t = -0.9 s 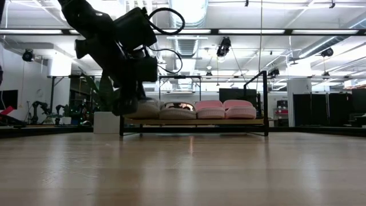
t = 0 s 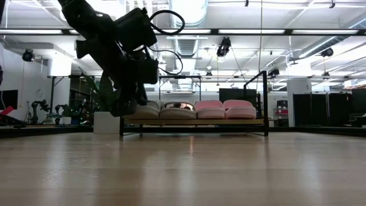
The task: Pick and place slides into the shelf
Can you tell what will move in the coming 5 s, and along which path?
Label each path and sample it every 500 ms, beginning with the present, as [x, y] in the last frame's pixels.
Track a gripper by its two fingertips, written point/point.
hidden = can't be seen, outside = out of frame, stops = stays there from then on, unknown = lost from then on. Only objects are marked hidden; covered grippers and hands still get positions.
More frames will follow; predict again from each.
robot's left gripper: [145, 100]/[145, 102] [150, 92]/[149, 104] [160, 40]/[155, 36] outside [87, 17]/[87, 17] [84, 40]/[84, 40] [86, 50]/[86, 50] [87, 52]/[87, 52] [88, 53]/[88, 53] [89, 55]/[89, 55] [89, 57]/[89, 57]
robot's right gripper: outside outside outside outside outside outside [273, 15]/[273, 16] [230, 33]/[230, 33] [251, 43]/[251, 43] [283, 39]/[283, 39] [292, 49]/[292, 49]

